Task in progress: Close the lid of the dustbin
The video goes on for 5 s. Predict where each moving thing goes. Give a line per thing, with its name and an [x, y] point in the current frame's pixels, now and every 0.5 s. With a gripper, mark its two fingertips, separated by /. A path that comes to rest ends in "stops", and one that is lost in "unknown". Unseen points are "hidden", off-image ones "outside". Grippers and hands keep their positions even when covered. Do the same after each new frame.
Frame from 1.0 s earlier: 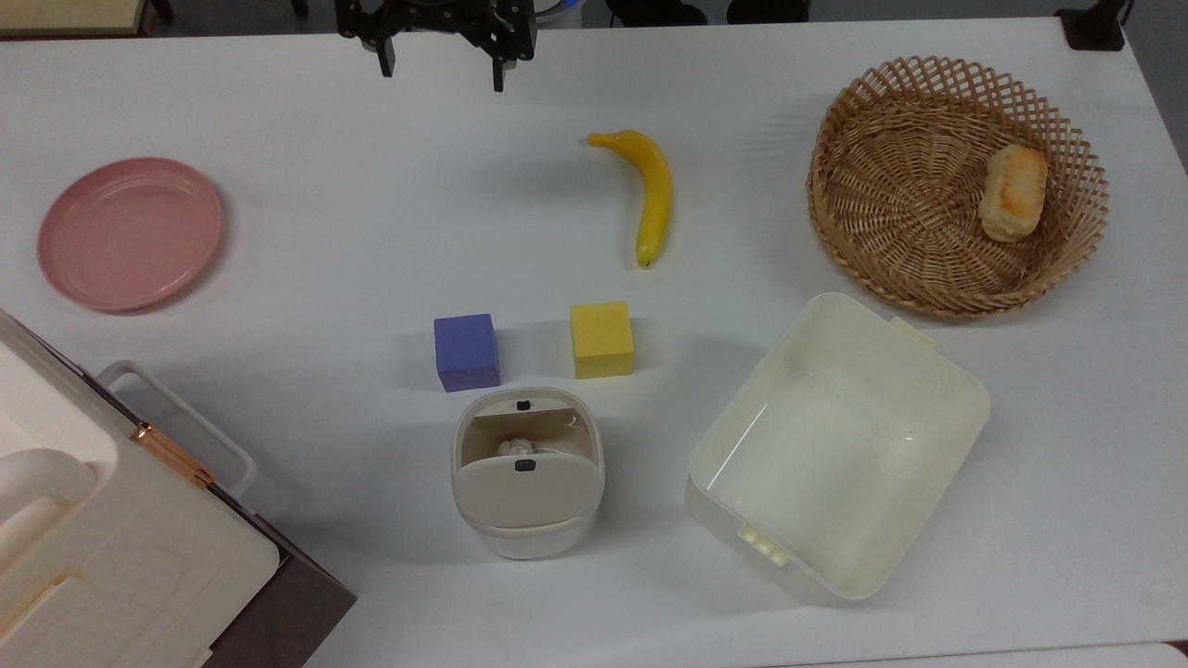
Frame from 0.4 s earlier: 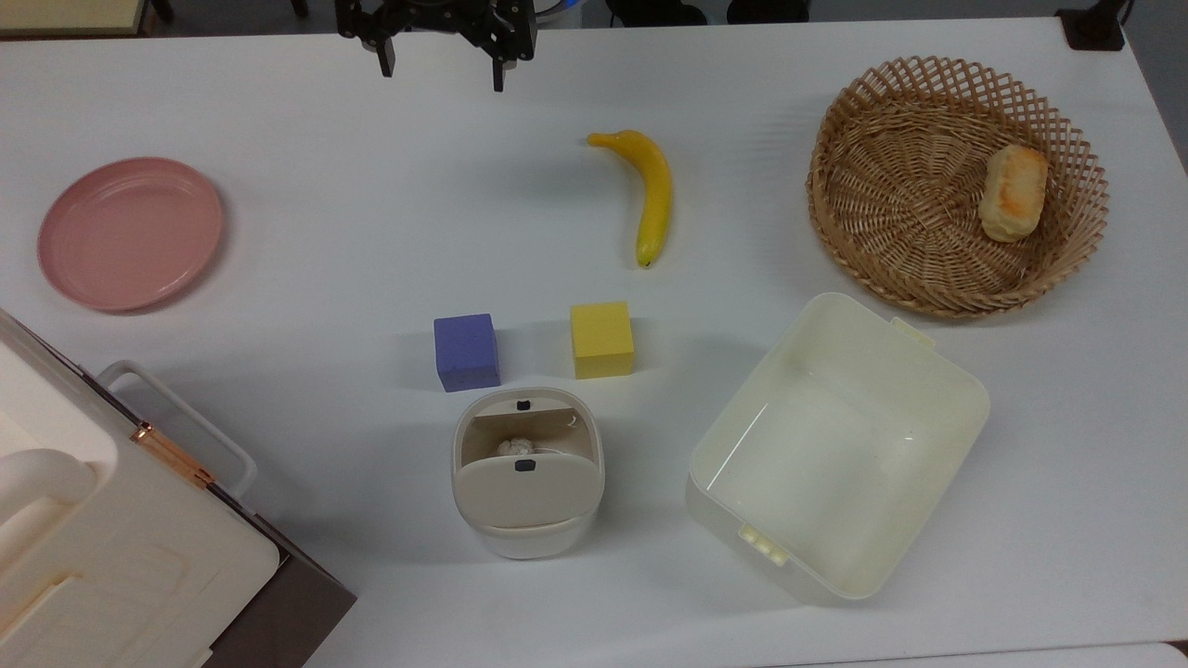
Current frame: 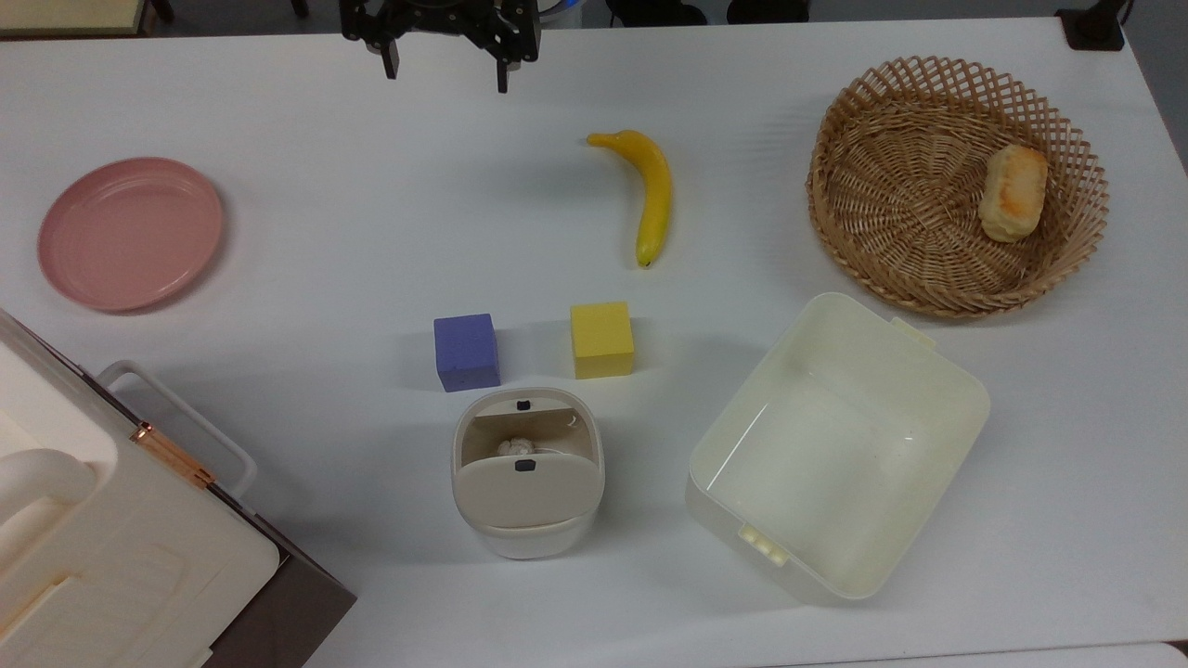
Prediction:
gripper: [401, 74]/[501, 86] [406, 79]/[506, 88] [443, 93]/[472, 95] [456, 104]/[457, 104] [457, 163]/[457, 163] [518, 252]/[519, 252] [557, 339]/[558, 339] [569, 452]/[571, 452] [547, 481]/[548, 481] [537, 480]/[538, 480] [527, 473]/[528, 473]

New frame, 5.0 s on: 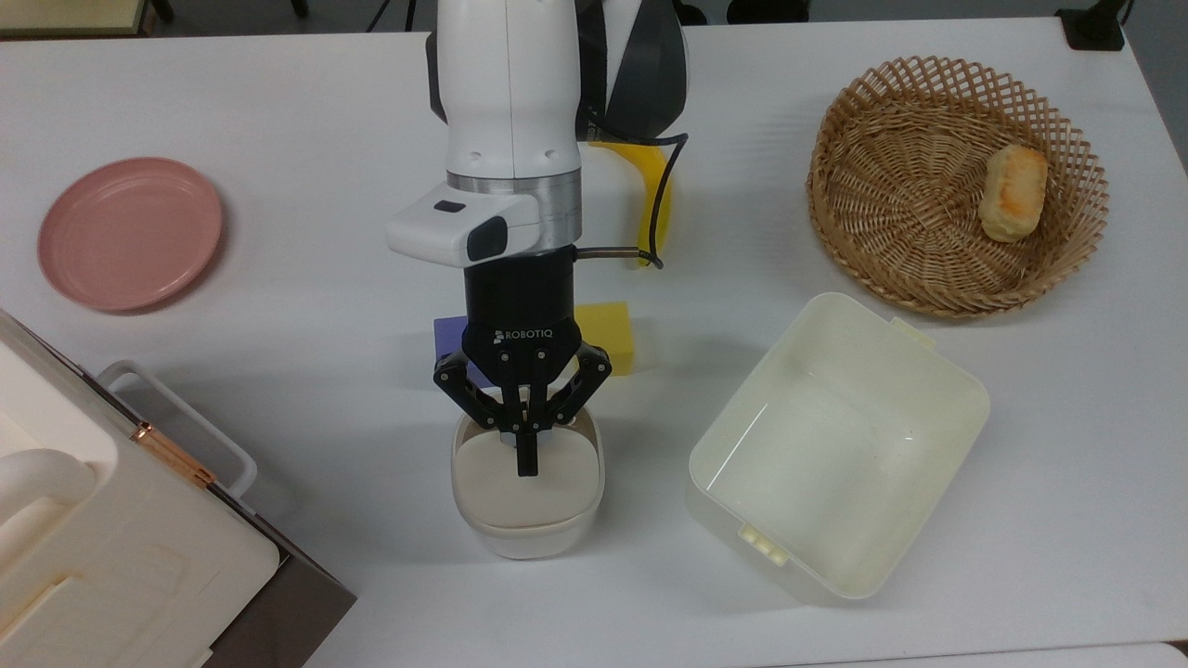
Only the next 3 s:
gripper: [527, 473]/[528, 473] [509, 455]/[510, 455] [525, 438]/[526, 438] [531, 438]/[532, 438] [517, 331]/[518, 330] [504, 154]/[505, 154] [451, 114]/[513, 114]

